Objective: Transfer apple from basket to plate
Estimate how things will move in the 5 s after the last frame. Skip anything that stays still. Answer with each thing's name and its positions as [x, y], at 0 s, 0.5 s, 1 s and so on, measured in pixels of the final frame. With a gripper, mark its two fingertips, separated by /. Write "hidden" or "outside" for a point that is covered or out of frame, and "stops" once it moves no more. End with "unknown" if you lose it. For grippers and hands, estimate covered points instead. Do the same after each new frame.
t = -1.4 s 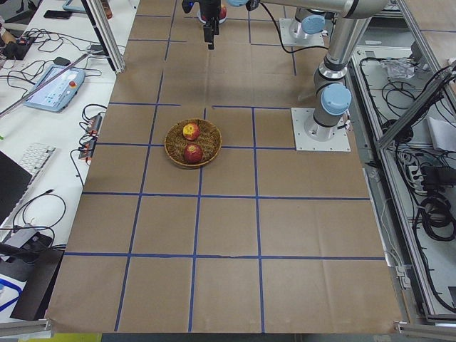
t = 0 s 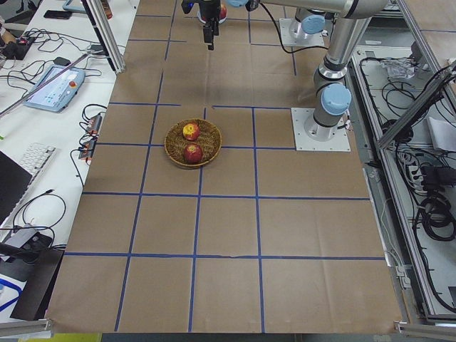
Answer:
red-yellow apple: [191, 132] [191, 132] [191, 132] [191, 132] [191, 132] [191, 132] [191, 132] [191, 132] [191, 124] [191, 112] [194, 98]
robot's left gripper: [211, 50]/[216, 36] [212, 51]/[217, 38] [214, 68]/[220, 54] [207, 96]/[215, 81] [195, 116]/[204, 101] [187, 127]/[195, 112] [183, 134]/[192, 119] [185, 138]/[193, 124] [190, 139]/[195, 131] [189, 121]/[193, 113] [193, 90]/[196, 83]

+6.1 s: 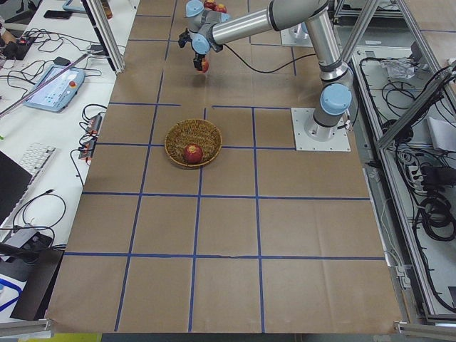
robot's left gripper: [201, 71]/[203, 65] [203, 72]/[205, 66] [202, 72]/[205, 63] [201, 59]/[205, 48] [212, 42]/[215, 29] [211, 46]/[217, 33] [211, 51]/[216, 38] [208, 54]/[213, 41] [205, 55]/[211, 41] [210, 57]/[215, 43] [212, 59]/[217, 45]
robot's right gripper: outside outside outside outside outside [220, 6]/outside [214, 32]/[216, 21] [211, 53]/[213, 41] [209, 66]/[211, 55] [206, 74]/[208, 63] [205, 75]/[207, 65]

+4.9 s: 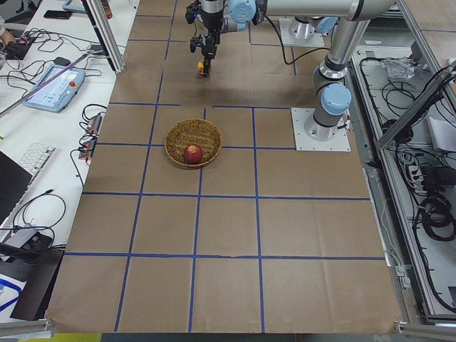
robot's right gripper: [205, 75]/[207, 65] [203, 70]/[204, 64] [201, 44]/[203, 38] [208, 16]/[209, 10] outside outside [213, 4]/outside [213, 5]/outside outside outside outside

